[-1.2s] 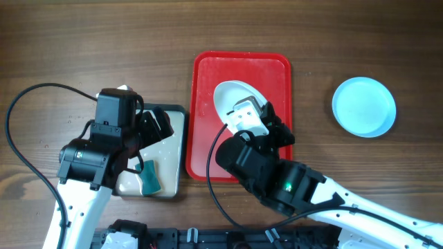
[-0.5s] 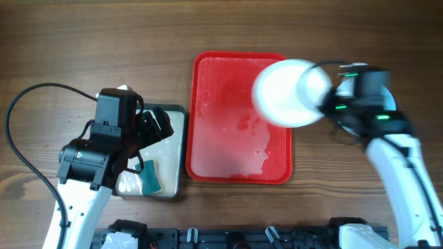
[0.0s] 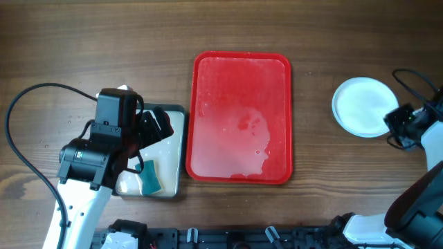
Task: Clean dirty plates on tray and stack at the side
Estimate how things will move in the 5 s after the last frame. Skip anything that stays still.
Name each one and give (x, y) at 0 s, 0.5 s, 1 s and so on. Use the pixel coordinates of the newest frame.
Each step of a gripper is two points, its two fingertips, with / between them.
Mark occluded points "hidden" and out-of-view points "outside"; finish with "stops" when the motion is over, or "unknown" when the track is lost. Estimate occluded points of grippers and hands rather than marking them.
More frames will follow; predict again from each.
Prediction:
robot's left gripper: (132, 132)/(166, 117) (132, 132)/(166, 117) (132, 132)/(166, 117) (132, 132)/(166, 117) (132, 132)/(167, 117) (132, 131)/(167, 117) (107, 128)/(142, 113) (114, 128)/(149, 127) (124, 132)/(157, 131) stops
robot's right gripper: (387, 119)/(393, 128) (309, 108)/(321, 111) (278, 114)/(307, 124) (301, 101)/(336, 96) (303, 130)/(343, 118) (299, 134)/(335, 124) stops

